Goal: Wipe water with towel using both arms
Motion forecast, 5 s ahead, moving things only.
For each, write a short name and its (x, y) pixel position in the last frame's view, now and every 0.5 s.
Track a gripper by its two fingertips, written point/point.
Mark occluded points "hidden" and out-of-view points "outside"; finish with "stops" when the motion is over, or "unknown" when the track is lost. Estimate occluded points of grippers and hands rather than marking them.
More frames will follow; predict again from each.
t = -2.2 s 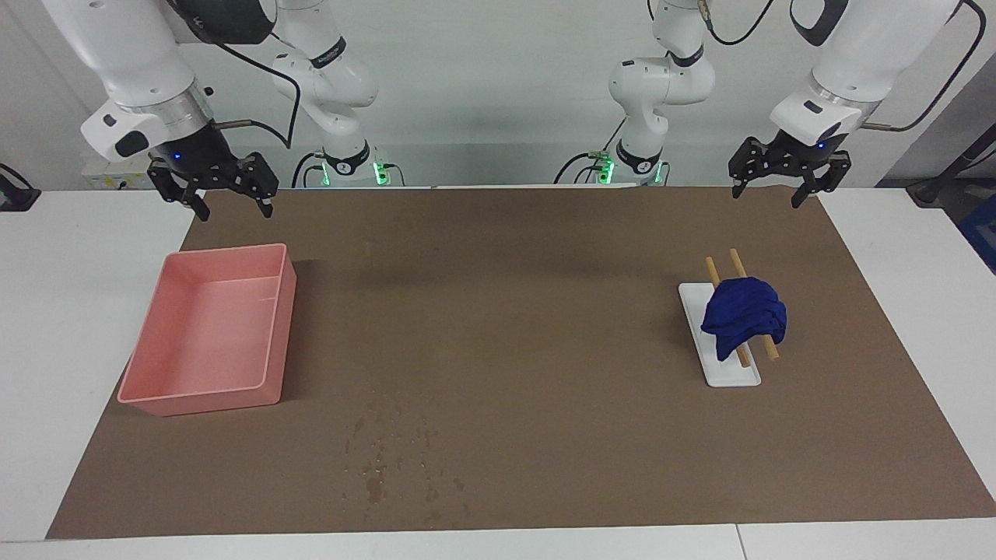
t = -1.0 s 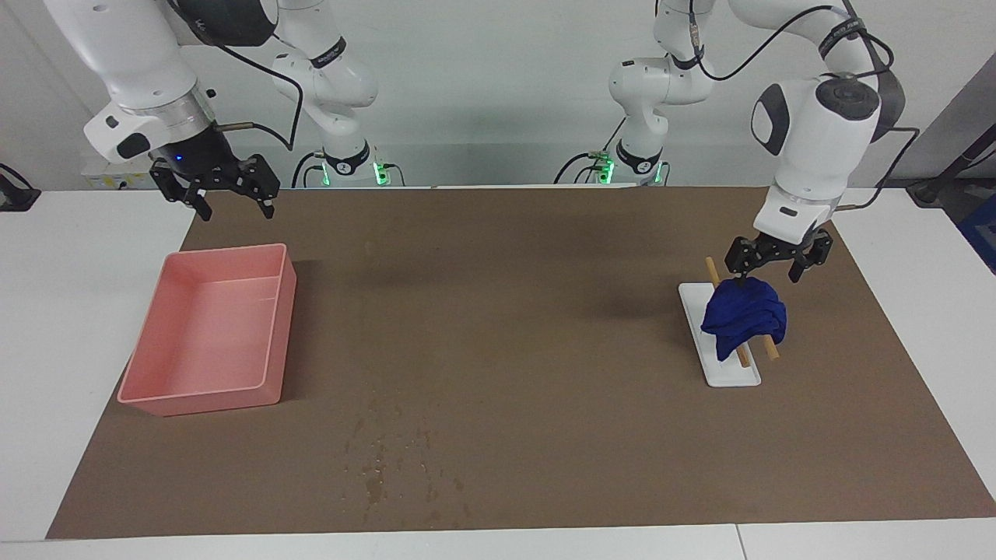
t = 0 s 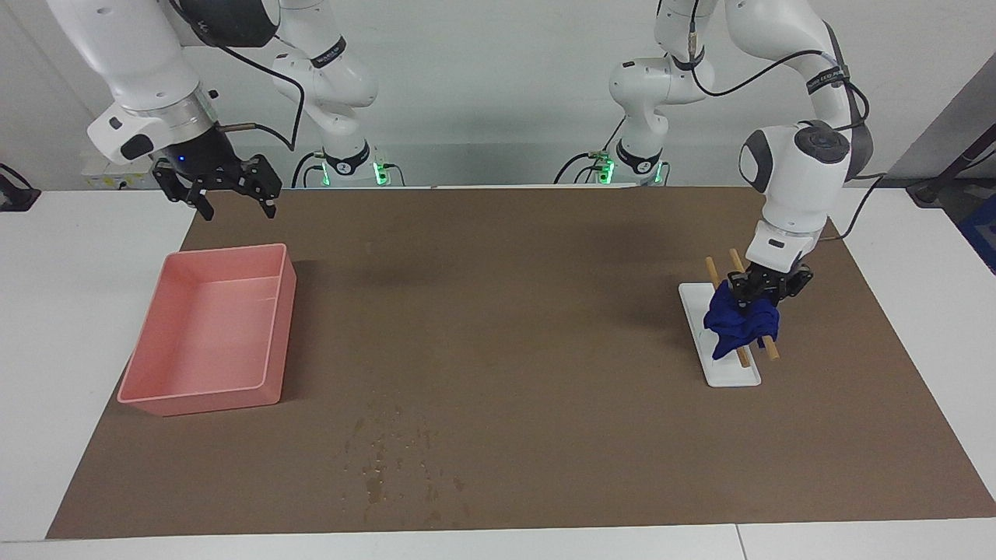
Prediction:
dark blue towel: (741, 317) (742, 317) (747, 315) (690, 303) (615, 289) (539, 273) (511, 255) (505, 247) (504, 244) (503, 246) (459, 254)
robot's left gripper: (746, 313)/(772, 310) (752, 313)/(769, 310) (764, 306)/(775, 303) (729, 299)/(733, 293) (633, 288)/(631, 279) (551, 269)/(549, 261) (519, 246)/(518, 238) (508, 237)/(508, 229) (507, 235)/(507, 227) (511, 241)/(511, 218) (568, 264)/(582, 242)
robot's right gripper: (213, 215)/(270, 214) (218, 215)/(274, 214) (266, 215)/(312, 219) (344, 214)/(366, 232) (422, 214)/(431, 240) (483, 221)/(489, 248) (496, 231)/(498, 260) (500, 237)/(503, 263) (504, 248)/(505, 259) (503, 250)/(505, 259) (465, 256)/(476, 259)

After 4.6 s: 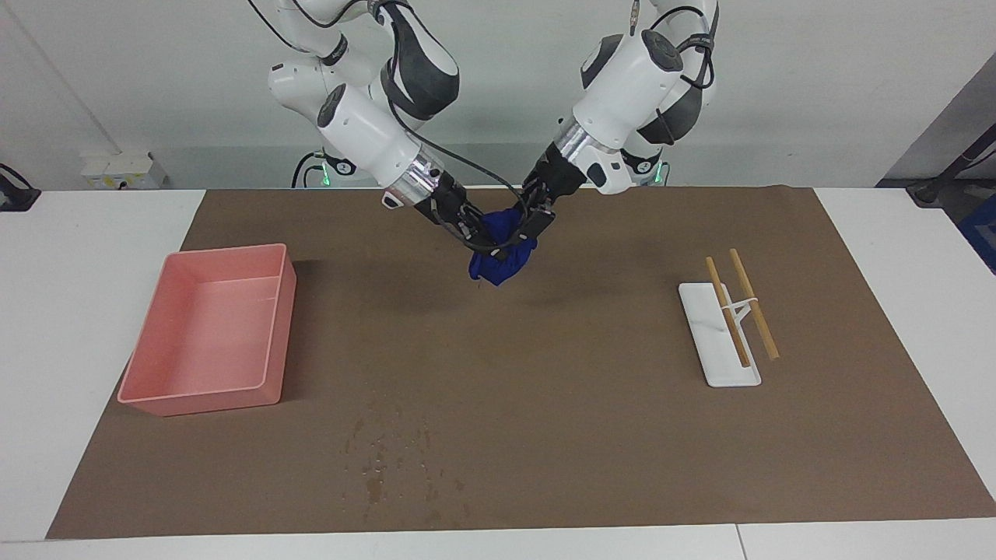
dark blue towel: (503, 246) (453, 256) (381, 296) (360, 329) (363, 354) (363, 349) (363, 343) (361, 322) (362, 301) (371, 284) (377, 272)
robot's left gripper: (515, 244)/(516, 218) (575, 266)/(592, 247) (634, 262)/(677, 252) (716, 235)/(768, 235) (736, 213)/(789, 217) (730, 208)/(783, 212) (744, 201)/(797, 206) stops
robot's right gripper: (503, 249)/(506, 257) (457, 257)/(469, 259) (378, 290)/(392, 286) (352, 328)/(366, 322) (358, 358)/(372, 352) (360, 365)/(374, 359) (356, 342)/(369, 336) (358, 320)/(370, 315) (357, 297)/(367, 294) (372, 283)/(381, 281) (383, 271)/(392, 270)

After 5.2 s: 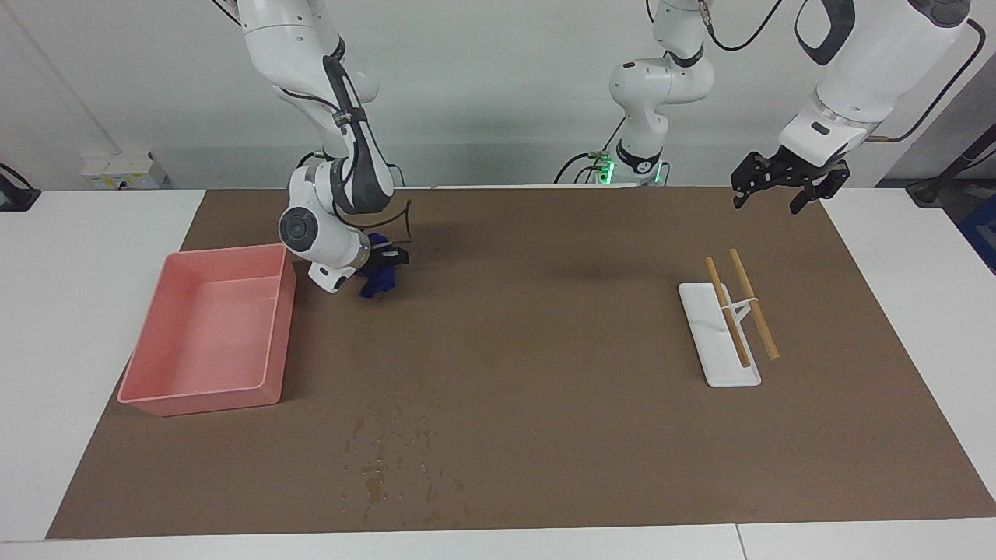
dark blue towel: (378, 269) (367, 273) (358, 291) (363, 318) (368, 351) (381, 374) (376, 367) (370, 332) (375, 306) (382, 287) (397, 280)
robot's right gripper: (384, 267)/(393, 266) (362, 268)/(371, 265) (352, 288)/(361, 286) (361, 322)/(370, 319) (366, 355)/(376, 352) (381, 383)/(392, 380) (382, 374)/(391, 370) (363, 327)/(372, 324) (378, 296)/(387, 294) (388, 282)/(397, 281) (403, 279)/(412, 277)

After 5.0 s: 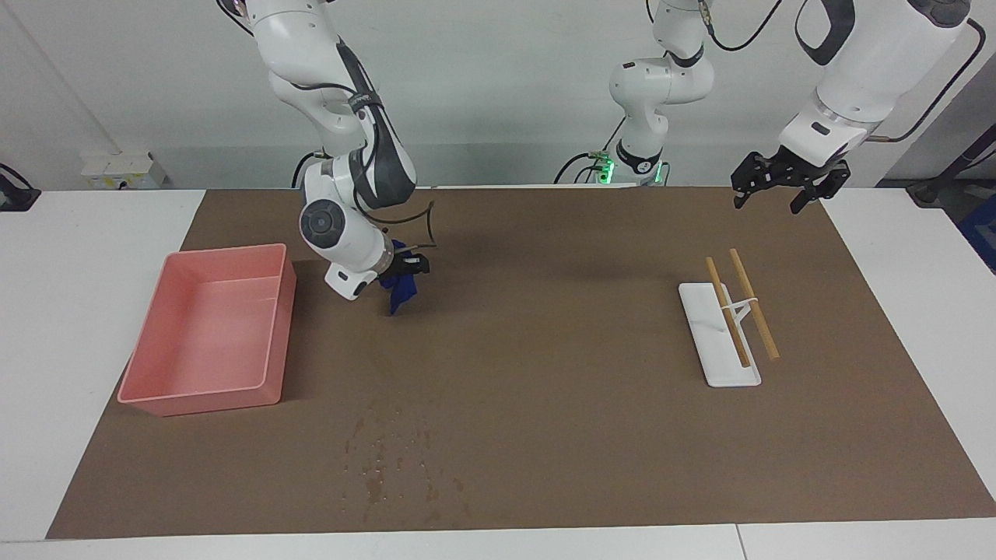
dark blue towel: (398, 280) (351, 268) (247, 230) (195, 250) (199, 280) (207, 294) (228, 324) (233, 331) stops
robot's right gripper: (402, 278)/(410, 276) (352, 263)/(362, 261) (250, 229)/(262, 225) (193, 252)/(206, 247) (200, 283)/(212, 278) (196, 293)/(214, 287) (167, 297)/(221, 278) (169, 268)/(227, 248) (214, 242)/(273, 227) (199, 224)/(262, 211) (211, 224)/(272, 210)

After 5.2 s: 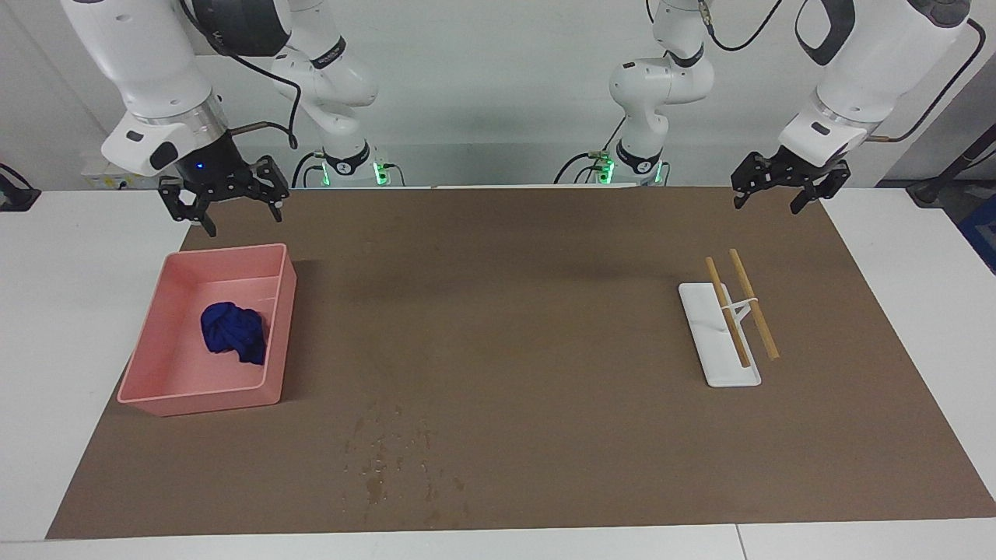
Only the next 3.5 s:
robot's right gripper: (216, 231)/(276, 218) (243, 221)/(301, 208) (231, 222)/(289, 211) (231, 224)/(289, 213) (233, 223)/(291, 214) stops

